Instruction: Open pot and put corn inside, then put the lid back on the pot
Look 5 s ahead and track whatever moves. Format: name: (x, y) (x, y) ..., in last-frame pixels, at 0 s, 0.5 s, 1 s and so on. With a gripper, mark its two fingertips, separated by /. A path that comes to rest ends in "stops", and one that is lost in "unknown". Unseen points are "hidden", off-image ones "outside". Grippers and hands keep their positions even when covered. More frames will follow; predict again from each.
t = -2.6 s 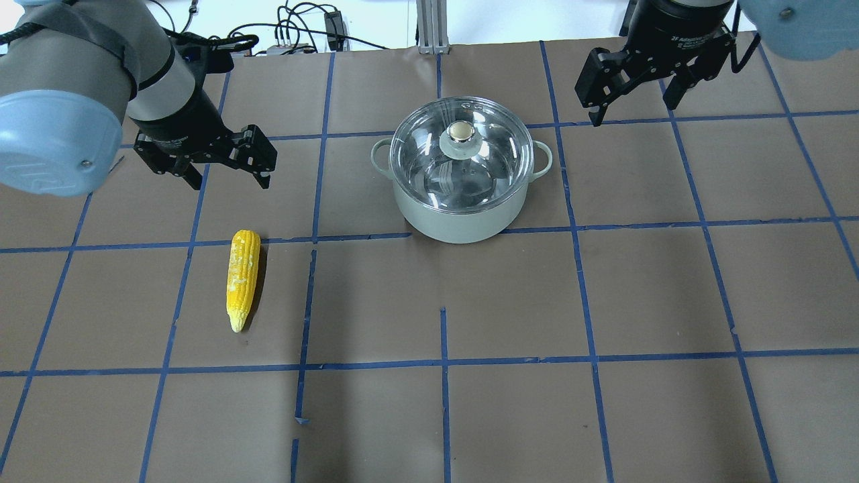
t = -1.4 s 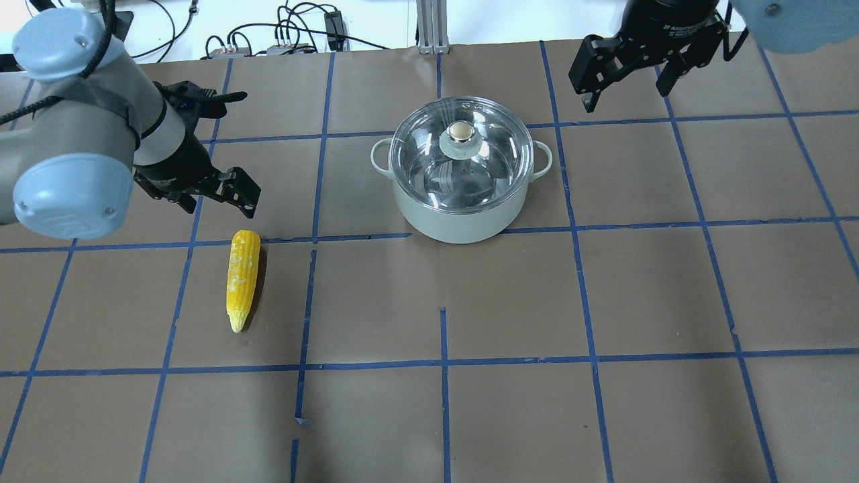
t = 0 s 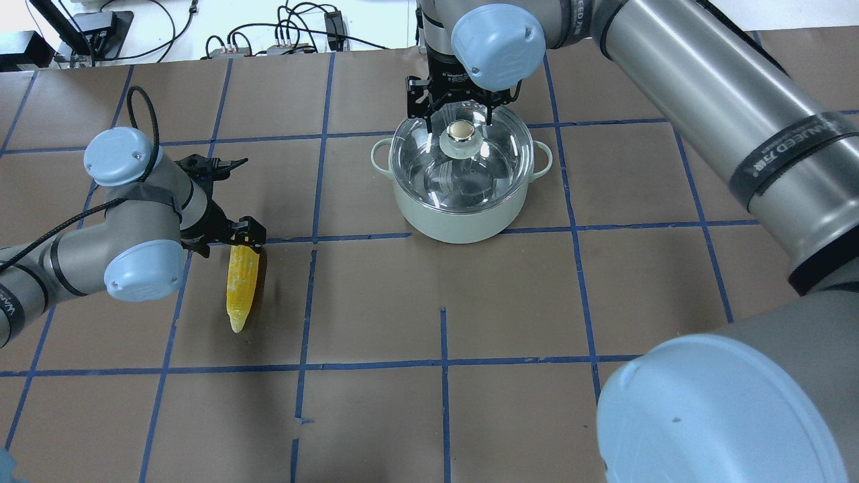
yellow corn cob: (243, 279) (242, 279) (238, 277) (217, 258) (196, 239) (197, 216) (219, 204) (291, 177) (411, 145) (463, 135) (460, 134)
glass pot lid with knob: (462, 153) (462, 153) (463, 151) (480, 126) (496, 102) (574, 80) (634, 97) (657, 125) (662, 136) stops
robot's left gripper: (210, 252)/(257, 248) (217, 258)/(264, 253) (229, 255)/(251, 252) (208, 240)/(221, 238) (182, 211)/(196, 209) (195, 183)/(209, 182) (216, 173)/(230, 171) (329, 134)/(342, 132) (437, 108)/(449, 107) (455, 118)/(466, 116) (449, 114)/(461, 113)
robot's right gripper: (432, 129)/(485, 122) (432, 134)/(484, 129) (433, 137)/(482, 132) (446, 134)/(473, 131) (464, 90)/(493, 88) (559, 51)/(592, 48) (627, 76)/(662, 73) (646, 109)/(680, 107) stops

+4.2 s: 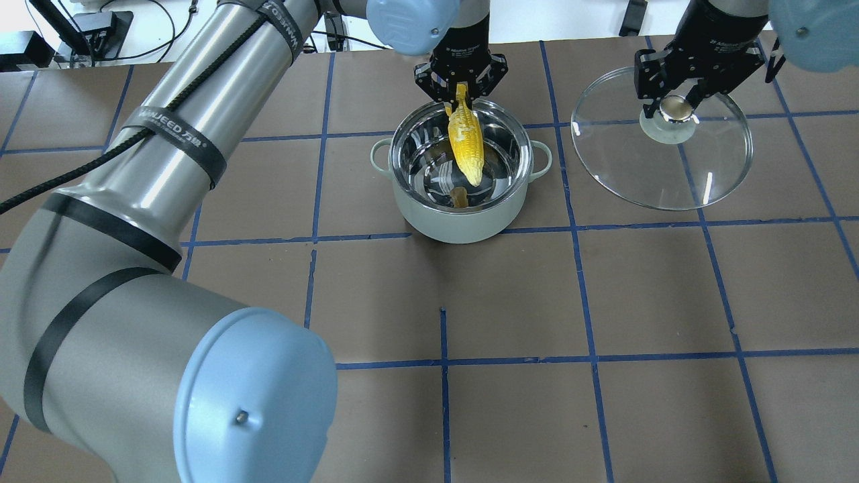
yellow corn cob: (464, 136) (462, 135) (461, 135) (462, 151) (462, 165) stops
glass pot lid with knob: (662, 138) (662, 138) (662, 138) (662, 134) (656, 113) (568, 101) (496, 117) (465, 143) (463, 151) stops
robot's left gripper: (453, 113)/(464, 112) (451, 117)/(462, 116) (445, 110)/(468, 107) (419, 105)/(470, 97) (336, 98)/(388, 96) (244, 134)/(299, 133) (204, 175)/(266, 175) (191, 167)/(256, 167) (182, 158)/(251, 155) (185, 167)/(253, 160) (184, 170)/(252, 165)
robot's right gripper: (647, 115)/(681, 114) (646, 115)/(680, 113) (646, 114)/(680, 113) (646, 114)/(680, 112) (640, 80)/(674, 80) (548, 63)/(580, 63) (456, 101)/(485, 99) (448, 122)/(476, 119) (449, 133)/(477, 131) stops

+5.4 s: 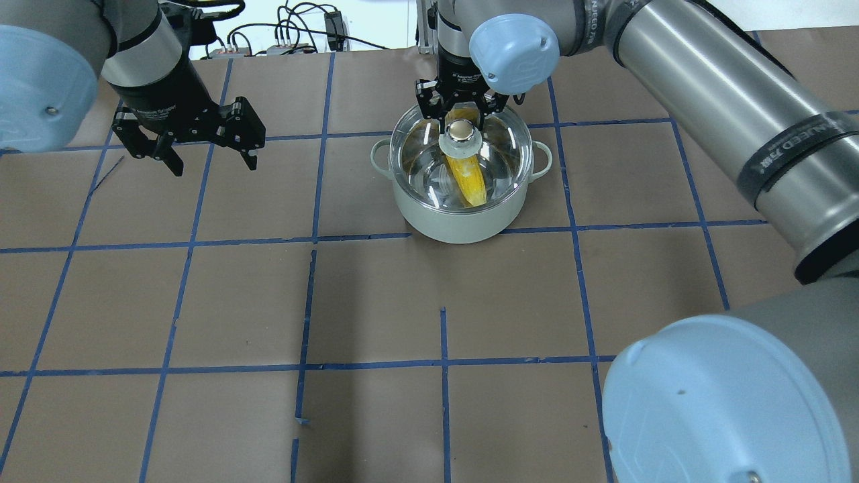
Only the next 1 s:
robot's right gripper: (440, 130)/(481, 127) (457, 114)/(510, 109) (549, 98)/(609, 85)

